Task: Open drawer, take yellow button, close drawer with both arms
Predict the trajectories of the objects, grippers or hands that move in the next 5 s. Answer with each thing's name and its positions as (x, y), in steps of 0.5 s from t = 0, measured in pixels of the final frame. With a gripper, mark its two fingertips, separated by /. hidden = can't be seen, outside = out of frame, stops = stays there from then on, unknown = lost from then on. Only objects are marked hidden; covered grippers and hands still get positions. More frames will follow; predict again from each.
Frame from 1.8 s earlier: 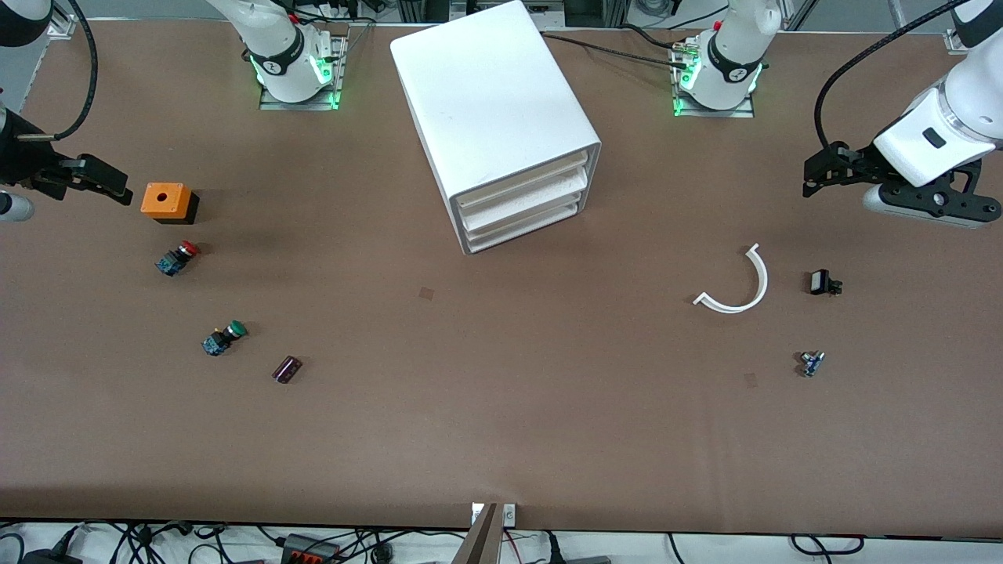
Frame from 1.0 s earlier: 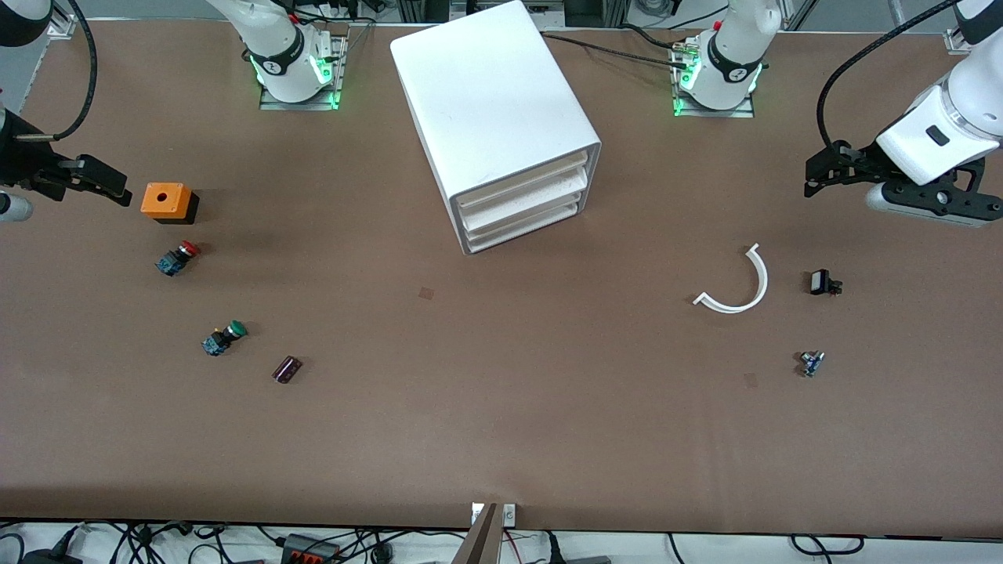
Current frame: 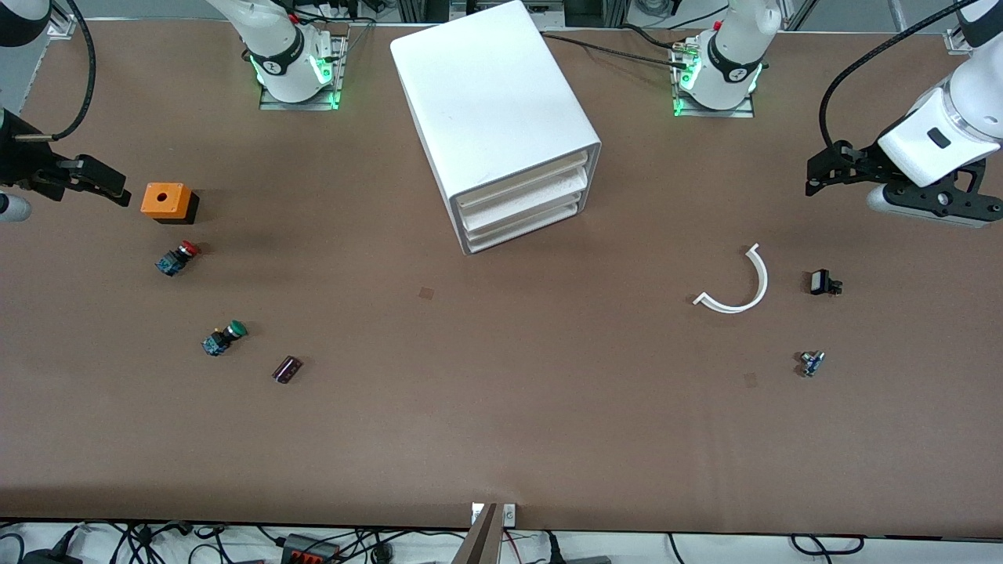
white drawer: (509, 138) (509, 138) (509, 138) (509, 138) (509, 138) (509, 138) (509, 138) (509, 138) (509, 138) (509, 138) (525, 165)
robot's left gripper: (808, 191)/(869, 202) (807, 187)/(868, 197) (778, 164)/(832, 178) (752, 131)/(794, 153) (671, 156)/(696, 185) (601, 183)/(609, 215) (572, 190)/(573, 208) (562, 172)/(561, 187) (549, 162)/(549, 172) (552, 167)/(552, 170) (570, 197)/(571, 200)
robot's right gripper: (64, 196)/(125, 201) (65, 197)/(126, 202) (86, 206)/(146, 209) (125, 214)/(183, 220) (139, 213)/(196, 224) (148, 216)/(203, 226) (172, 214)/(221, 232) (246, 219)/(290, 246) (343, 222)/(376, 263) (395, 230)/(420, 275) (418, 226)/(436, 274)

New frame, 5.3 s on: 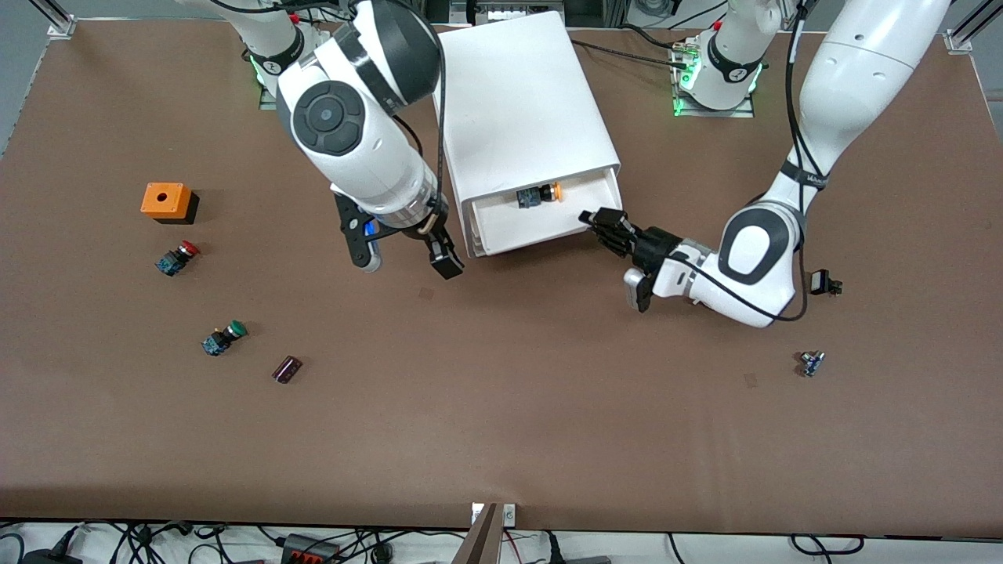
white drawer: (534, 177) (539, 188) (543, 204) (550, 226) (554, 238) stops
yellow push button: (539, 194) (543, 204) (548, 219) (553, 240) (555, 252) stops
robot's left gripper: (579, 216)/(580, 219) (583, 225)/(584, 227) (587, 238)/(588, 241) (596, 261)/(596, 264) (604, 278)/(606, 285) (635, 275)/(642, 291) (679, 262)/(704, 280) (751, 273)/(799, 299) (765, 295)/(825, 309) (773, 297)/(832, 309) (765, 296)/(823, 309)
robot's right gripper: (442, 219)/(458, 267) (445, 220)/(460, 268) (447, 219)/(462, 267) (443, 222)/(458, 270) (453, 217)/(464, 266) (477, 231)/(484, 280) (503, 243)/(505, 291) (527, 250)/(524, 297) (541, 243)/(537, 290) (544, 237)/(541, 284) (545, 226)/(543, 272)

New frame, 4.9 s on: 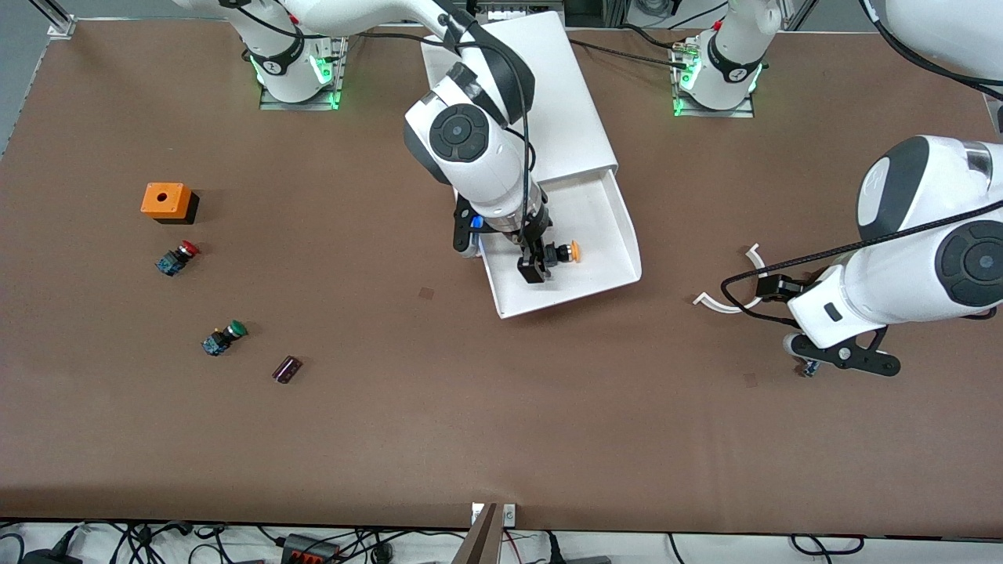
white drawer: (555, 240) (555, 240) (555, 240) (555, 240) (555, 240) (554, 240) (546, 242) (533, 246) stops
yellow push button: (555, 254) (555, 252) (556, 251) (559, 246) (562, 248) (531, 263) (474, 268) (427, 269) (399, 264) (359, 267) (325, 267)
robot's left gripper: (767, 296)/(825, 309) (763, 296)/(821, 309) (762, 295)/(820, 309) (761, 295)/(819, 309) (759, 295)/(817, 308) (739, 291)/(793, 303) (735, 291)/(790, 302) (733, 295)/(788, 298) (696, 300)/(750, 294) (635, 335)/(685, 325) (544, 338)/(594, 337)
robot's right gripper: (546, 228)/(545, 275) (540, 219)/(539, 265) (542, 222)/(542, 262) (544, 234)/(544, 254) (551, 237)/(551, 258) (512, 260)/(519, 279) (443, 274)/(460, 287) (384, 285)/(404, 295) (376, 278)/(399, 285) (337, 283)/(360, 285) (310, 286)/(330, 282)

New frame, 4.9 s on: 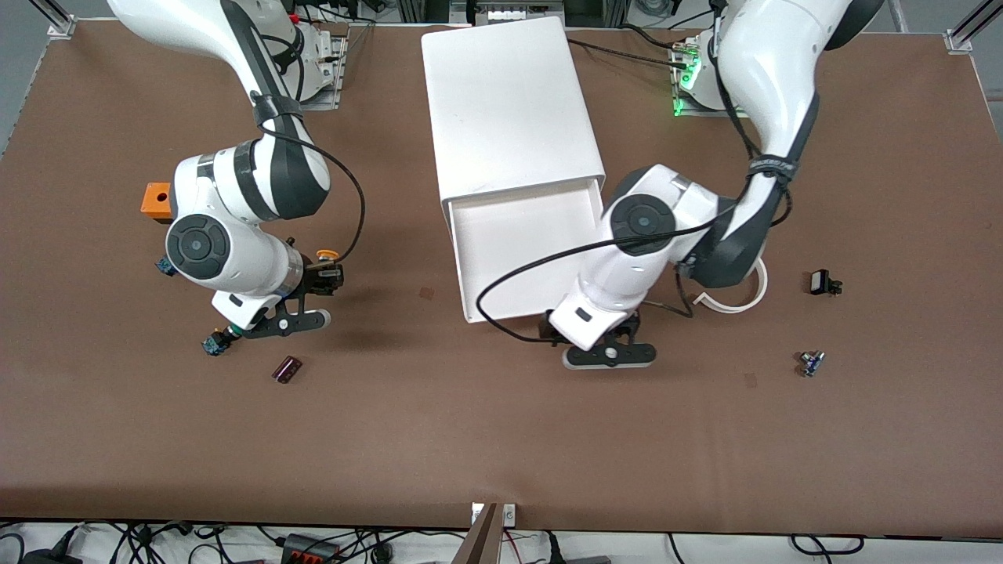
white drawer: (530, 248) (530, 247) (525, 199) (520, 164) (519, 151) stops
robot's left gripper: (556, 341)/(606, 339) (522, 327)/(570, 323) (515, 272)/(562, 267) (506, 241)/(550, 236) (506, 222)/(551, 219) (538, 249)/(584, 241) (649, 264)/(705, 256) (729, 242)/(791, 242) (792, 218)/(855, 230) (798, 205)/(861, 217) (796, 203)/(858, 215)
robot's right gripper: (311, 288)/(332, 285) (308, 281)/(326, 275) (315, 282)/(331, 275) (317, 282)/(334, 274) (319, 290)/(335, 282) (294, 296)/(336, 283) (223, 285)/(274, 276) (184, 272)/(240, 267) (106, 272)/(165, 274) (35, 252)/(95, 258) (23, 235)/(88, 239)

